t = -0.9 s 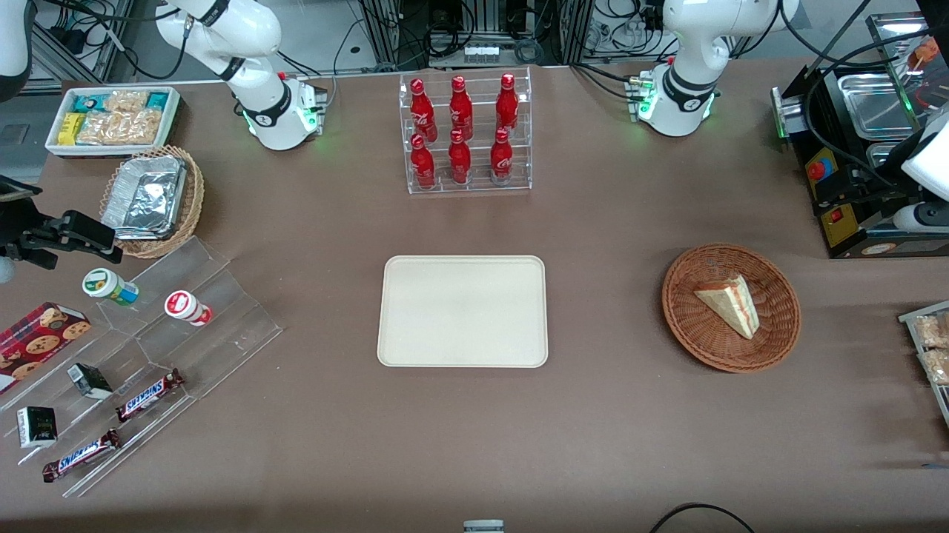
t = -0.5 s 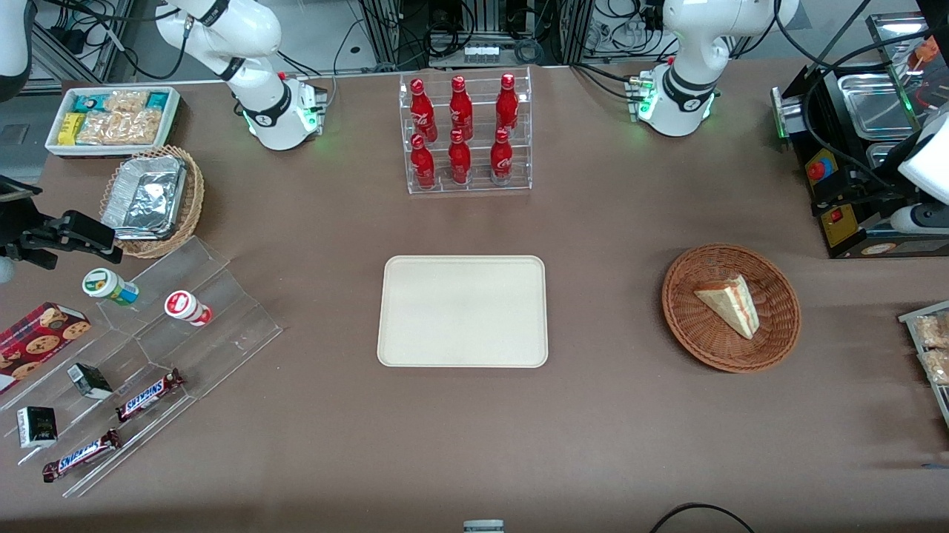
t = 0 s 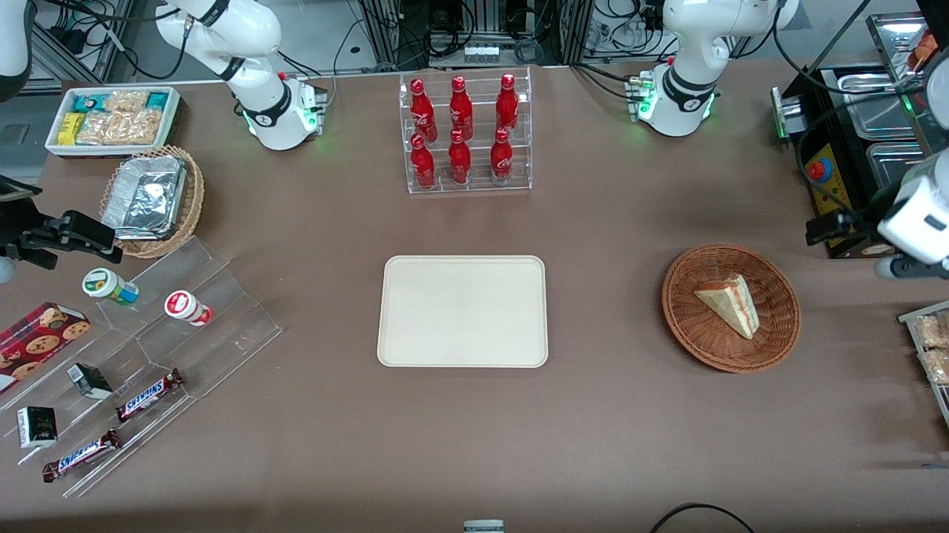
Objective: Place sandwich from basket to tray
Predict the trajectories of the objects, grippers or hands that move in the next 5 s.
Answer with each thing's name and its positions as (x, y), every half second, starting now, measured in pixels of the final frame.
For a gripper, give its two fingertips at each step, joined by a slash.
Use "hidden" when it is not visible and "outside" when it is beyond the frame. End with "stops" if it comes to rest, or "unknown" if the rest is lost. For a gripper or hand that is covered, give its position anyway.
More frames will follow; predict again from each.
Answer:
triangular sandwich: (730, 303) (730, 303) (730, 303) (730, 303) (730, 303) (730, 303) (728, 307) (701, 308) (624, 308) (560, 310) (536, 314)
gripper: (811, 240)/(869, 236) (794, 286)/(837, 264) (760, 308)/(787, 278) (733, 304)/(757, 275) (726, 304)/(749, 275) (722, 303)/(742, 279) (726, 298)/(733, 290) (705, 292)/(711, 287) (616, 281)/(623, 278) (552, 283)/(559, 281) (521, 292)/(527, 292)

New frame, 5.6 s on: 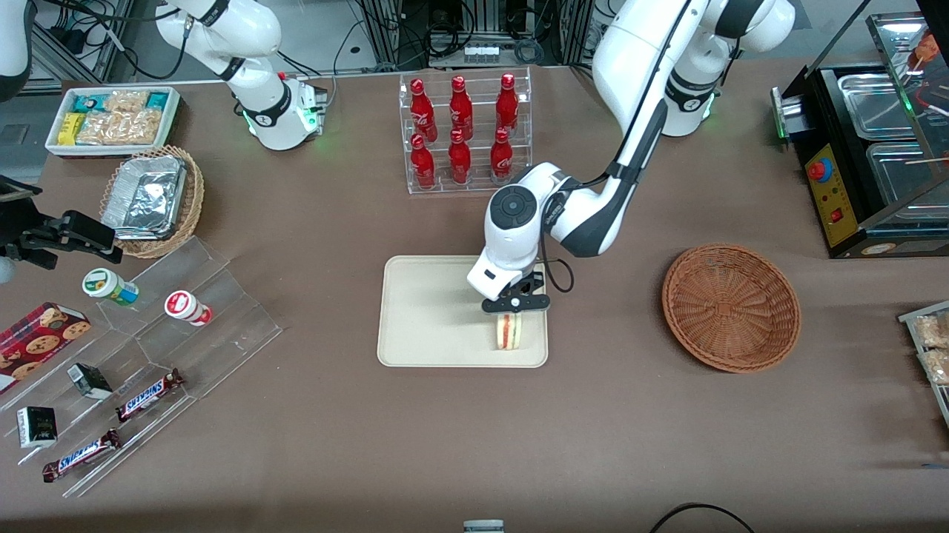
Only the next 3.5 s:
gripper: (507, 299)/(513, 298) (502, 298)/(510, 297) (488, 302)/(522, 298) (500, 276)/(546, 265) (592, 263)/(640, 241) (682, 257)/(734, 237) (770, 242)/(824, 227) (792, 222)/(848, 209)

